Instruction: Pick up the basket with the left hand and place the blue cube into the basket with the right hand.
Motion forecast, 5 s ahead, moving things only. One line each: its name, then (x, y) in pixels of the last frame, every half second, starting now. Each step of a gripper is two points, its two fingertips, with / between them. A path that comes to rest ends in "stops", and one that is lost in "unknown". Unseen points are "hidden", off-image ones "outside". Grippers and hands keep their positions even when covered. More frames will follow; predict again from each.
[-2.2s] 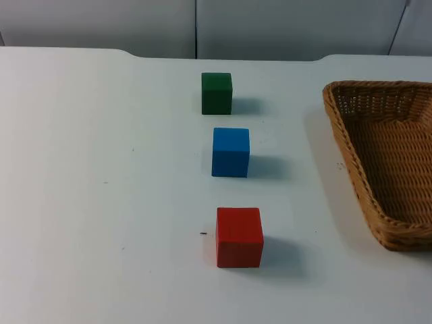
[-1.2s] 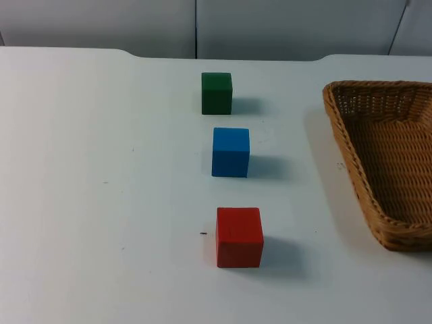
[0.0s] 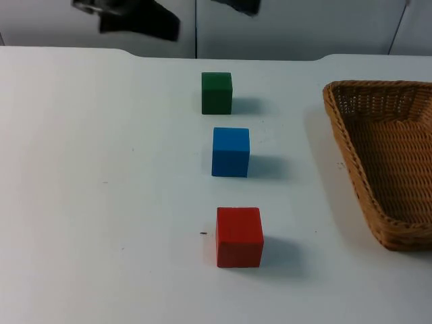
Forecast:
wicker basket: (395, 161) (395, 161) (395, 161) (395, 161) (395, 161) (395, 161) (415, 173) (417, 125) (331, 93) (197, 89) (91, 110)
robot's left gripper: (180, 29)/(242, 9) (278, 107)/(342, 93) (306, 158)/(369, 150) (343, 183)/(410, 176) (350, 200)/(418, 195) (364, 204)/(425, 197) (388, 198)/(396, 197) (398, 158)/(406, 155) (286, 112)/(294, 110) (111, 109)/(119, 107) outside

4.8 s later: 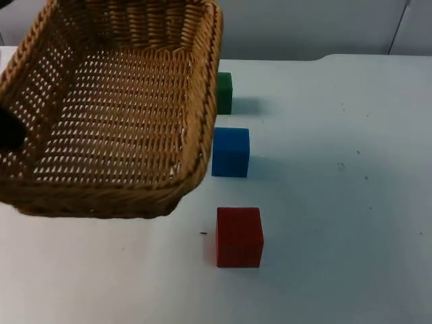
wicker basket: (108, 107) (66, 115) (60, 138) (57, 146) (57, 142) stops
blue cube: (231, 153) (231, 153) (231, 153) (231, 153) (231, 153) (231, 153) (231, 153) (231, 153) (232, 153) (235, 145) (242, 57)
robot's left gripper: (25, 136)/(33, 132) outside outside outside outside outside outside stops
robot's right gripper: outside outside outside outside outside (196, 110)/(263, 114) (205, 127)/(265, 135) (193, 132)/(250, 136) (203, 159)/(252, 161) (213, 158)/(243, 159) (216, 58)/(250, 58)

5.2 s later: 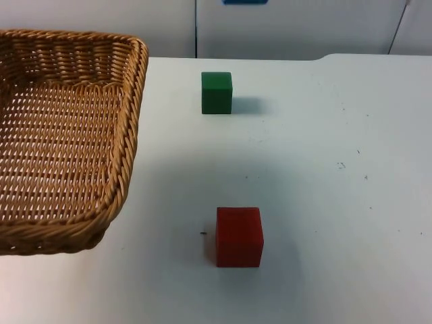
wicker basket: (59, 140) (59, 140) (59, 141) (59, 146) (59, 151) (59, 147) (58, 142) (54, 132) (54, 141) (57, 153) (59, 164)
blue cube: (245, 1) hidden (97, 63) (84, 118) (78, 130) (75, 124) (71, 117) (66, 111) (72, 122) (75, 135) (80, 146)
robot's right gripper: outside outside (60, 75)/(100, 60) (54, 132)/(91, 115) (45, 142)/(90, 121) (36, 86)/(100, 59) outside outside outside outside outside

